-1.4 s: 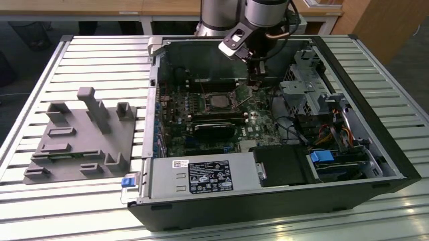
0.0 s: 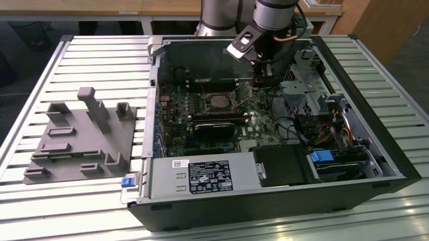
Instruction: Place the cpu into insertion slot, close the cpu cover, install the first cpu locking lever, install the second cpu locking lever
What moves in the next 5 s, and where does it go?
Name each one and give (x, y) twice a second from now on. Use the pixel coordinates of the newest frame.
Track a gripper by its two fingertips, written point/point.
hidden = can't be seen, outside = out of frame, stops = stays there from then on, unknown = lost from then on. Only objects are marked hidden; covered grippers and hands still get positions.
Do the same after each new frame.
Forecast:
gripper: (255, 91)/(255, 91) (256, 91)/(256, 91) (257, 92)/(256, 92) (256, 93)/(256, 93) (256, 93)/(256, 93) (254, 94)/(254, 93) (252, 94)/(252, 94) (251, 94)/(251, 94) (249, 94)/(249, 94) (246, 94)/(246, 94) (245, 94)/(245, 94)

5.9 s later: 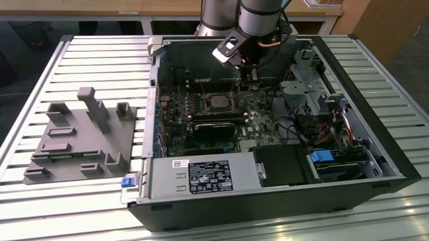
gripper: (243, 94)/(243, 94) (242, 94)/(242, 94) (242, 94)/(242, 94) (241, 94)/(241, 94) (240, 94)/(240, 94) (238, 95)/(238, 94) (237, 95)/(237, 95) (236, 95)/(236, 95) (230, 96)/(230, 96) stops

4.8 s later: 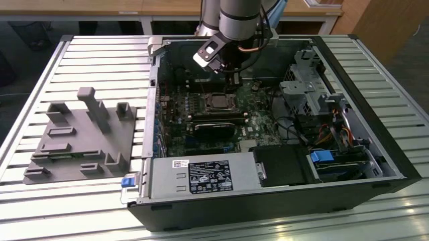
metal cpu locking lever: (229, 100) (228, 101) (228, 102) (226, 103) (225, 103) (223, 104) (223, 105) stops
gripper: (228, 98)/(228, 98) (227, 99)/(227, 99) (226, 100)/(226, 100) (225, 101)/(225, 101) (221, 102)/(221, 102) (219, 103)/(219, 103) (218, 103)/(218, 103) (217, 104)/(216, 104) stops

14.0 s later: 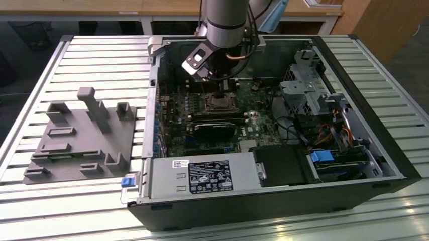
gripper: (219, 102)/(219, 101) (220, 99)/(220, 99) (220, 96)/(220, 96) (220, 92)/(220, 92) (221, 89)/(221, 89) (221, 86)/(221, 86) stops

